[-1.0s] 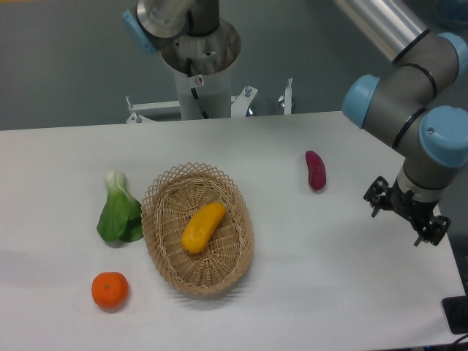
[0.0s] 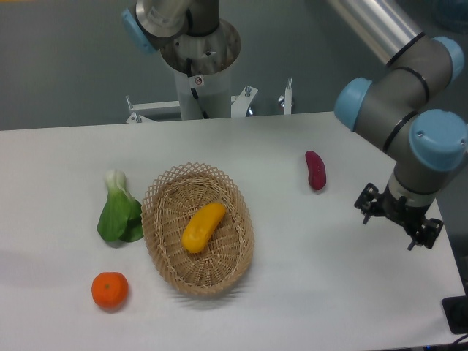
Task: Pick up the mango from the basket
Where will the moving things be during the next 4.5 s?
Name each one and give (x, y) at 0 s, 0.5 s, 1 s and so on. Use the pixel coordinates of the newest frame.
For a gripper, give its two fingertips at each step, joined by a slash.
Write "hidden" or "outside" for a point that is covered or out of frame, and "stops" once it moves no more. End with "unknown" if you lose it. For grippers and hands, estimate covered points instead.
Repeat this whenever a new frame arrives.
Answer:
yellow mango: (203, 227) (203, 227) (203, 227) (203, 227) (203, 227) (204, 228) (205, 228) (225, 224) (283, 215) (356, 213)
gripper: (410, 245)/(368, 222) (368, 255)/(329, 230) (283, 263)/(253, 233) (225, 263)/(197, 234) (207, 255)/(179, 228) (202, 251)/(175, 225) (198, 244)/(186, 233) (216, 240)/(203, 230) (278, 231)/(263, 221) (373, 225)/(356, 216)

